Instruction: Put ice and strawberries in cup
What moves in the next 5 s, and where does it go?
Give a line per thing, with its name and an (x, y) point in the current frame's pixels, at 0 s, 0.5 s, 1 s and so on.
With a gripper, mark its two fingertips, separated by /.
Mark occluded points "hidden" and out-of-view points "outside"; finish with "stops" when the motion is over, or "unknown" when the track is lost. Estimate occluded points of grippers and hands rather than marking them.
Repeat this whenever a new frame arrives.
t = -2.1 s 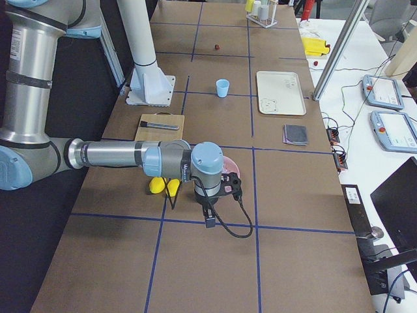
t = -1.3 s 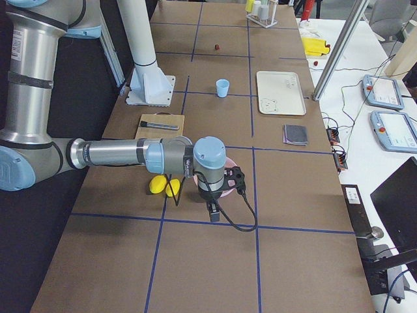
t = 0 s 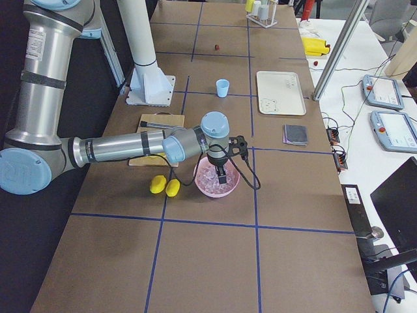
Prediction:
clear ice cube: (212, 181) (212, 181) (212, 181) (212, 181) (213, 176) (214, 172) (215, 167) (222, 131) (230, 91) hidden hidden
robot's right gripper: (217, 160)/(221, 179) (213, 156)/(216, 174) (210, 161)/(213, 177) (209, 165)/(211, 180) (208, 169)/(210, 181) (210, 171)/(210, 175) (221, 149)/(222, 153) (230, 117)/(231, 120) (230, 88)/(230, 91) (223, 78)/(223, 80) (221, 79)/(221, 82)

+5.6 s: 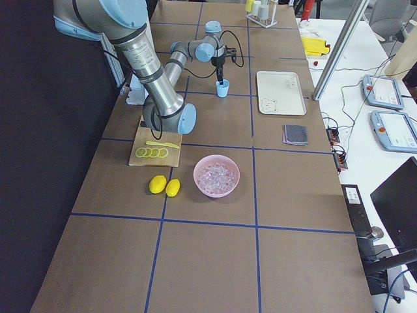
clear ice cube: (225, 176) (225, 176) (225, 176) (225, 176) (225, 176) (225, 176) (225, 176) (225, 176) (225, 174) (225, 171) (226, 147)
robot's right gripper: (221, 77)/(221, 84) (223, 75)/(223, 85) (229, 84)/(231, 96) (232, 110)/(237, 123) (225, 140)/(233, 155) (224, 155)/(231, 171) (220, 160)/(226, 175) (219, 163)/(224, 176) (220, 165)/(224, 176) (221, 167)/(223, 172) (226, 151)/(227, 157)

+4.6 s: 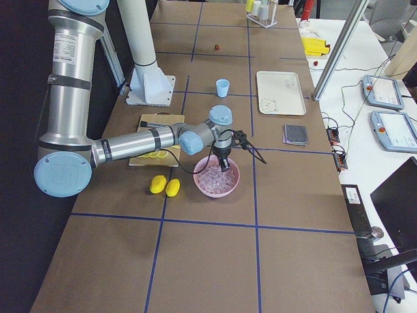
clear ice cube: (225, 170) (226, 142) (226, 115) (227, 87) (222, 77) hidden hidden hidden hidden hidden hidden
robot's right gripper: (221, 166)/(224, 171) (227, 146)/(229, 151) (233, 110)/(234, 115) (227, 84)/(227, 88) (222, 74)/(222, 77) (221, 75)/(221, 78) (222, 74)/(221, 81) (225, 75)/(226, 84) (230, 96)/(233, 108) (228, 130)/(234, 145) (223, 153)/(229, 169)

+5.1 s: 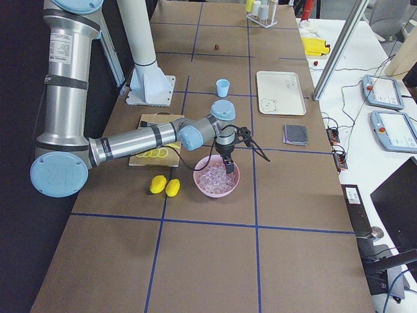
clear ice cube: (221, 185) (221, 185) (221, 185) (221, 185) (221, 185) (221, 185) (221, 184) (224, 174) (227, 164) (229, 136) (230, 108)
robot's right gripper: (223, 157)/(229, 173) (222, 167)/(227, 181) (218, 170)/(223, 184) (216, 173)/(220, 186) (216, 174)/(220, 186) (215, 175)/(219, 186) (216, 179)/(218, 185) (217, 176)/(219, 181) (224, 161)/(226, 167) (235, 139)/(236, 145) (237, 105)/(238, 110)

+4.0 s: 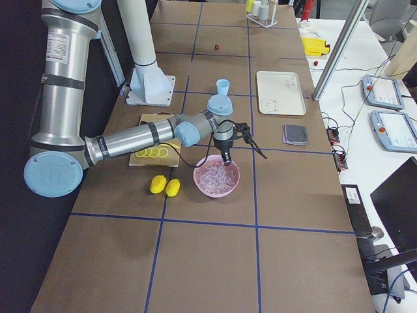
clear ice cube: (227, 164) (229, 135) (231, 106) (229, 86) (225, 77) (223, 78) (221, 80) hidden hidden hidden hidden
robot's right gripper: (225, 160)/(226, 165) (236, 138)/(236, 143) (236, 103)/(237, 108) (228, 80)/(228, 84) (224, 71)/(224, 75) (221, 75)/(220, 78) (221, 79)/(221, 82) (222, 78)/(221, 84) (227, 72)/(227, 82) (244, 82)/(246, 93) (261, 115)/(269, 128)

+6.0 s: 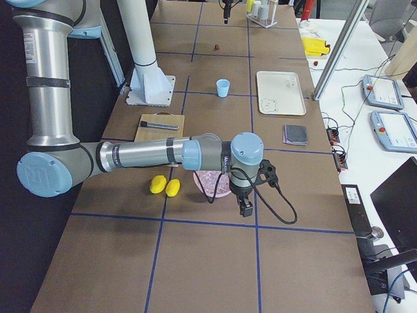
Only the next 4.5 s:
robot's left gripper: (228, 18)/(226, 24) (227, 29)/(225, 36) (223, 36)/(221, 42) (220, 40)/(219, 47) (219, 42)/(218, 49) (218, 44)/(217, 49) (218, 46)/(218, 48) (216, 40)/(216, 42) (216, 35)/(215, 37) (223, 48)/(223, 51)
robot's right gripper: (235, 189)/(243, 211) (232, 196)/(240, 218) stops

